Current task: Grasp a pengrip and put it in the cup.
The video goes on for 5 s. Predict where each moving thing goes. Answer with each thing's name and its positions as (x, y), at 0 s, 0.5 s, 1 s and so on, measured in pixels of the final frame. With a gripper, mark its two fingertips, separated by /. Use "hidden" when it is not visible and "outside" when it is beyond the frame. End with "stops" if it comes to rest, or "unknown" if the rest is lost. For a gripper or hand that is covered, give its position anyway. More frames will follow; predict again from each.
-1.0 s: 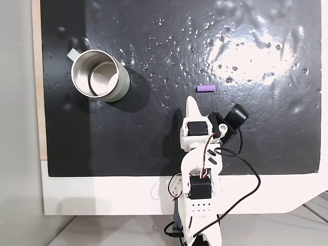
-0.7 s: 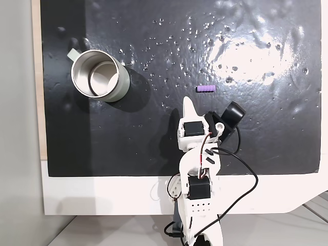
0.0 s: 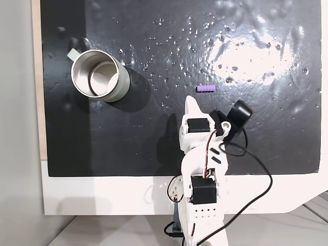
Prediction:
gripper: (193, 98)/(193, 98) (211, 93)/(216, 74) (219, 91)/(222, 71) (214, 96)/(215, 78) (210, 91)/(210, 75) (208, 92)/(208, 91) (214, 94)/(214, 93) (171, 79)/(171, 78) (125, 67)/(125, 66) (100, 71)/(99, 70) (100, 71)/(75, 41)

